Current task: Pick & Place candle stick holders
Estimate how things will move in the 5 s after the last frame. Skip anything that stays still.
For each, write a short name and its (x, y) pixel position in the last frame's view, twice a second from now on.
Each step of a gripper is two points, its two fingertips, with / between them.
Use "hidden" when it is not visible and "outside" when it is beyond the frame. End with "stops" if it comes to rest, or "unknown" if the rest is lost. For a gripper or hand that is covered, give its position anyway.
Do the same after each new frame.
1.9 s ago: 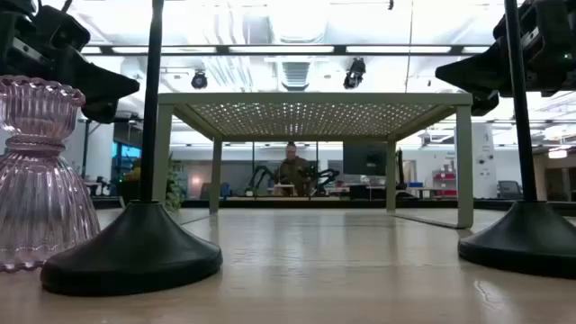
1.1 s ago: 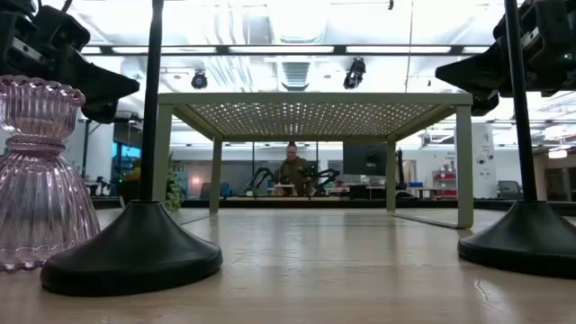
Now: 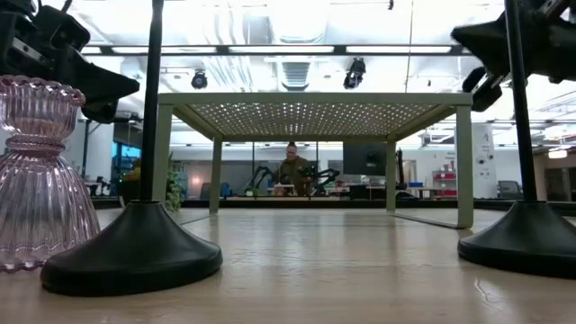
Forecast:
robot's right gripper: (454, 31)/(454, 31) outside outside/(548, 9) outside outside outside outside outside outside outside outside

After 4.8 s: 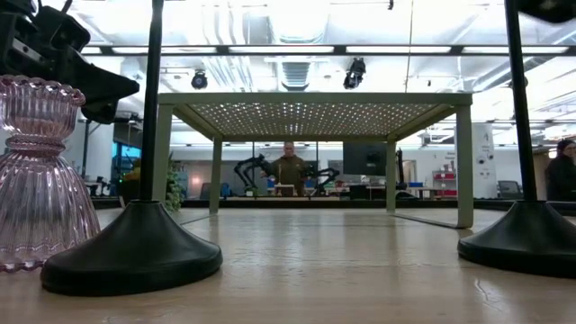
pink glass candlestick holder: hidden hidden (464, 27) (421, 58) (385, 89) (380, 92) (375, 95) stops
robot's right gripper: outside outside outside/(455, 5) (405, 44)/(401, 51) (382, 72)/(381, 76) (373, 78)/(372, 82) (372, 77)/(371, 82) (372, 77)/(370, 81) (371, 79)/(369, 84) (370, 69)/(368, 76) (381, 33)/(378, 44)

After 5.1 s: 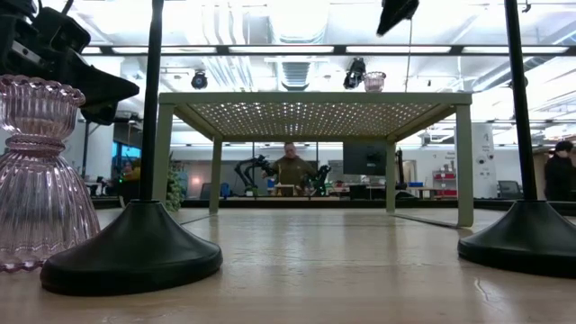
robot's left gripper: (134, 94)/(133, 92) (134, 94)/(133, 92) (134, 94)/(133, 92) (134, 94)/(133, 92) (139, 74)/(138, 71) (144, 9)/outside outside outside outside (99, 51)/outside (82, 98)/(6, 34)
robot's right gripper: (385, 18)/(382, 31) outside (452, 1)/(451, 1) (471, 18)/(471, 18) (474, 28)/(473, 29) (476, 54)/(475, 54) (486, 22)/(485, 23) (497, 30)/(496, 31) (492, 41)/(492, 41) stops

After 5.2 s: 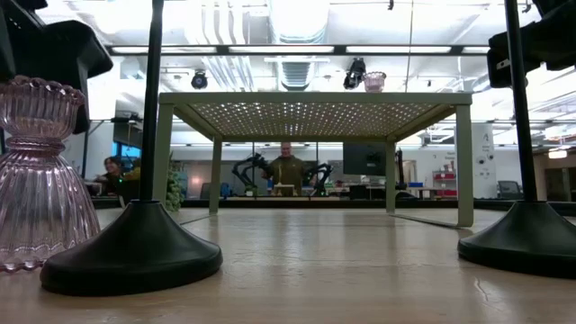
pink glass candlestick holder: (38, 175) (38, 175) (40, 168) (38, 170) (36, 175) (35, 175) (32, 175) (35, 170) (52, 136) (102, 71) (172, 35)
robot's left gripper: (79, 112)/(4, 58) (86, 106)/(33, 64) (78, 88)/(43, 57) (73, 114)/(51, 97) (95, 89)/(69, 56) (74, 93)/(23, 43) (68, 118)/(11, 79) (57, 121)/(23, 103) (69, 90)/(37, 65) (116, 30)/outside outside

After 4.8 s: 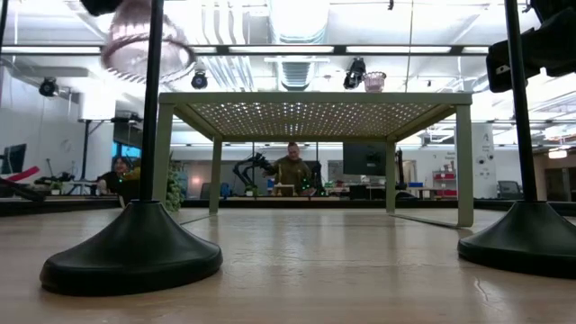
pink glass candlestick holder: (148, 31) (208, 43) (247, 63) (276, 84) (300, 92) (308, 94) stops
robot's left gripper: outside (208, 19)/(210, 1) (234, 55)/(240, 44) (272, 70)/(279, 61) (296, 83)/(303, 76) (300, 83)/(308, 76) (303, 82)/(310, 74) (302, 83)/(311, 74) (298, 69)/(308, 59) (251, 48)/(256, 32) outside

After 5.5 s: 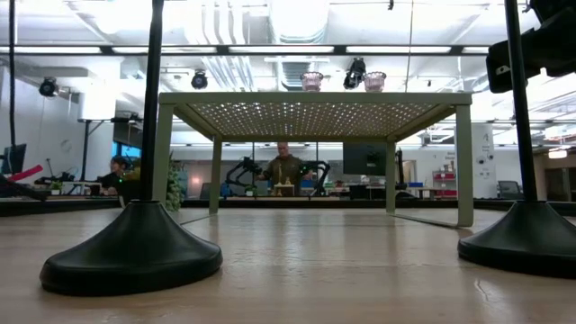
robot's left gripper: outside outside outside outside outside outside outside outside outside (128, 1)/outside (205, 24)/(207, 11)

